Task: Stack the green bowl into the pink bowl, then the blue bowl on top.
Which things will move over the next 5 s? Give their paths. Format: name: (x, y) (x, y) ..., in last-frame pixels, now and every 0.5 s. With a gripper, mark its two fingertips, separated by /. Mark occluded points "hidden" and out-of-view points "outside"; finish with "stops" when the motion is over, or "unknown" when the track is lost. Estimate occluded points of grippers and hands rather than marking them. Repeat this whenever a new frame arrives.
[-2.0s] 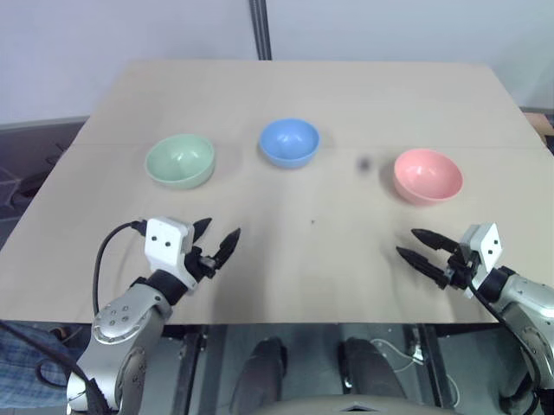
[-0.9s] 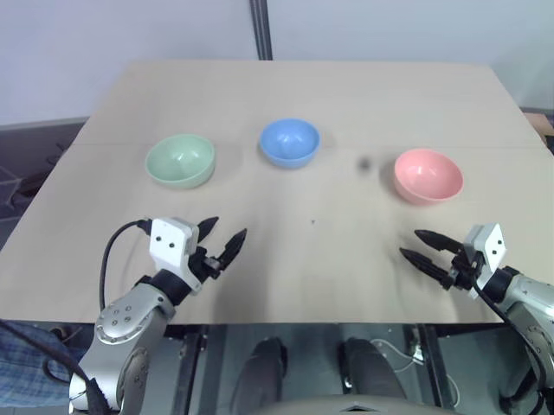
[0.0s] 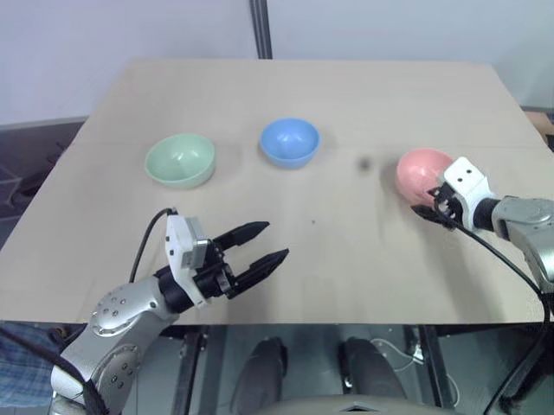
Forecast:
pink bowl: (429, 176) (389, 188) (348, 200) (316, 214) (313, 215) stops
green bowl: (180, 161) (180, 161) (180, 161) (180, 161) (180, 161) (180, 161) (180, 161) (180, 161) (177, 158) (196, 155) (202, 151)
left gripper: (270, 223)/(289, 250) (269, 224)/(288, 250) (267, 225)/(288, 251) (265, 227)/(287, 252) (262, 225)/(284, 249) (207, 201)/(234, 217) (151, 179)/(175, 195) (171, 171)/(185, 190) (191, 177)/(195, 190) (210, 174)/(213, 185) (215, 172)/(218, 182)
right gripper: (427, 192)/(410, 207) (389, 207)/(376, 221) (352, 222)/(341, 236) (325, 230)/(324, 251) (340, 206)/(332, 245) (401, 183)/(390, 218) (399, 176)/(389, 214) (404, 166)/(393, 204) (408, 166)/(396, 204) stops

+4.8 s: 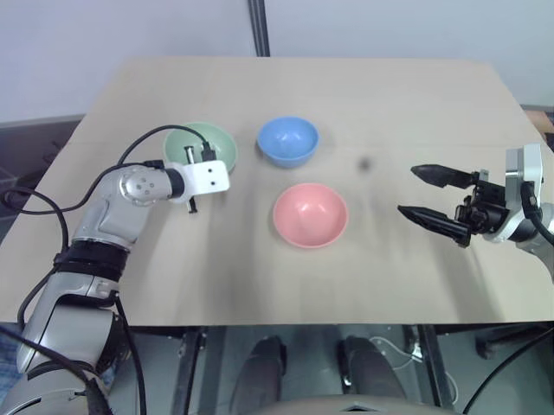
green bowl: (200, 152) (206, 150) (268, 165) (308, 179) (309, 193) (310, 206) (311, 212) stops
blue bowl: (289, 143) (289, 143) (289, 143) (289, 143) (290, 142) (291, 142) (294, 140) (293, 135) (280, 121) (317, 153) (339, 175)
left gripper: (214, 171)/(216, 182) (217, 172)/(220, 182) (274, 200)/(275, 208) (307, 211)/(307, 220) (290, 179)/(290, 193) (273, 148)/(274, 167) (277, 142)/(278, 159) (291, 149)/(292, 161) (283, 143)/(284, 152) (315, 175)/(312, 188) (332, 184)/(324, 210)
right gripper: (410, 169)/(397, 207) (411, 169)/(397, 207) (411, 172)/(398, 209) (412, 171)/(398, 208) (416, 161)/(397, 197) (419, 152)/(397, 185) (423, 150)/(398, 182) (427, 154)/(401, 184) (429, 153)/(404, 184) (443, 156)/(418, 187) (451, 158)/(426, 190)

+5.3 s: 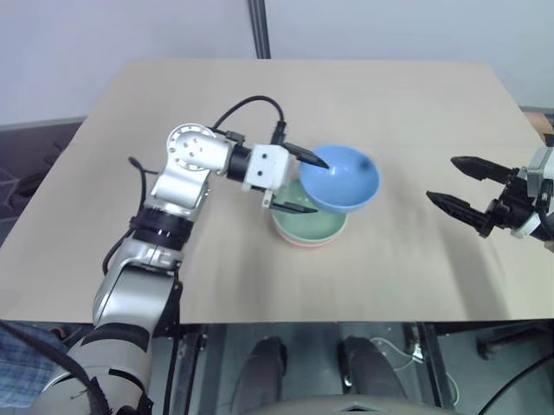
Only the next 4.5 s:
blue bowl: (339, 178) (358, 180) (364, 179) (362, 181) (360, 183) (363, 177) (354, 172) (326, 188) (311, 206) (309, 207)
left gripper: (329, 168)/(318, 211) (305, 178)/(299, 220) (290, 171)/(290, 211) (273, 163)/(279, 200) (257, 161)/(267, 196) (252, 177)/(256, 214) (250, 179)/(254, 216) (245, 179)/(250, 215) (241, 177)/(249, 212) (233, 177)/(248, 210)
right gripper: (450, 159)/(426, 192) (444, 163)/(422, 195) (425, 166)/(405, 199) (402, 169)/(385, 203) (381, 176)/(366, 208) (375, 189)/(358, 207) (367, 192)/(347, 209) (340, 203)/(326, 227) (336, 195)/(335, 224) (403, 174)/(396, 195)

